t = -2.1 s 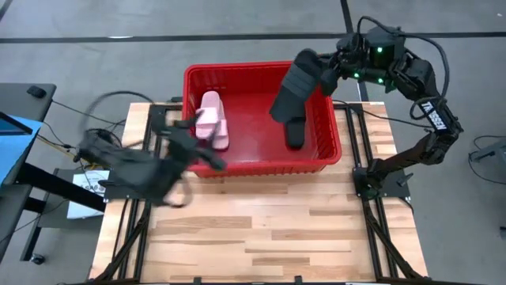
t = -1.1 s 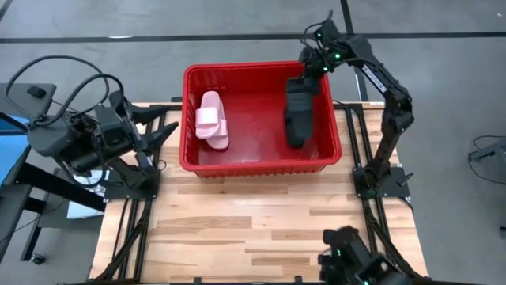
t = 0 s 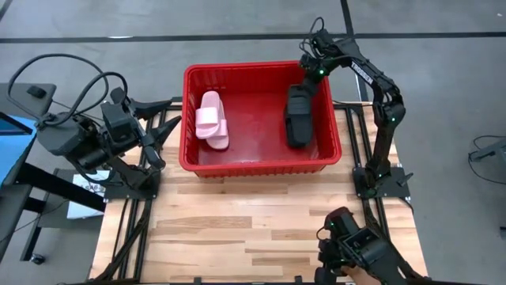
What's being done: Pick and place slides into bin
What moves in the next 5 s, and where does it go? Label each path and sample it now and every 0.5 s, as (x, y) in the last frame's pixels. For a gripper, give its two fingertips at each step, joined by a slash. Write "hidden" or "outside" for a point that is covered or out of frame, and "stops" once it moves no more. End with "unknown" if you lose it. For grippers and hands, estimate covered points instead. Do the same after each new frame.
robot's left gripper: (172, 102)/(181, 116) (173, 96)/(182, 109) (173, 96)/(182, 109) (173, 96)/(182, 109) (173, 96)/(183, 109) (173, 96)/(183, 109) (173, 96)/(182, 109) (150, 79)/(161, 90) (143, 88)/(155, 96) (155, 114)/(164, 123) (152, 136)/(148, 148)
robot's right gripper: (298, 88)/(298, 88) (299, 91)/(299, 91) (300, 91)/(300, 90) (300, 92)/(300, 90) (299, 93)/(301, 88) (299, 93)/(302, 86) (298, 87)/(302, 79) (292, 59)/(296, 48) (318, 69)/(319, 54) (322, 117)/(313, 102) (333, 135)/(323, 122)

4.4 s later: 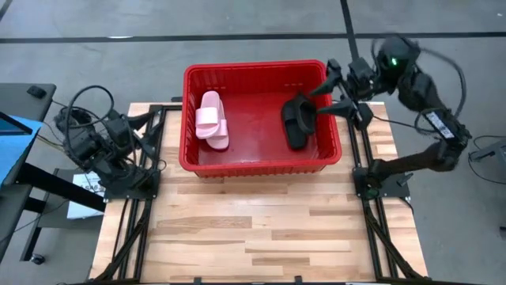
robot's left gripper: (155, 111)/(164, 119) (154, 136)/(153, 150) (138, 150)/(132, 155) (112, 192)/(106, 197) (22, 224)/(10, 225) outside (85, 226)/(79, 226) (168, 184)/(162, 187) (181, 190)/(175, 193) (180, 139)/(178, 144) (172, 142)/(172, 147)
robot's right gripper: (317, 111)/(309, 97) (334, 131)/(325, 119) (323, 137)/(312, 126) (328, 135)/(316, 124) (331, 146)/(318, 136) (329, 149)/(316, 138) (334, 163)/(320, 152) (330, 169)/(317, 157) (327, 172)/(315, 161) stops

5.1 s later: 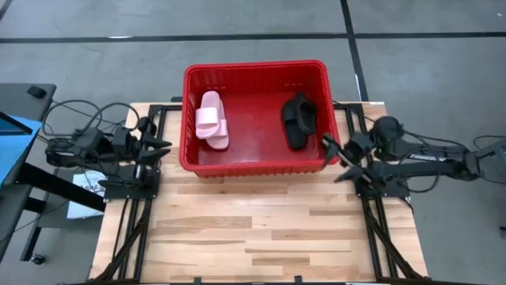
robot's left gripper: (173, 144)/(172, 149) (171, 163)/(169, 168) (176, 168)/(174, 173) (175, 175)/(173, 180) (184, 201)/(181, 205) (188, 202)/(186, 206) (189, 205)/(187, 209) stops
robot's right gripper: (332, 180)/(320, 168) (349, 210)/(335, 199) (353, 228)/(339, 218) (345, 225)/(333, 215) stops

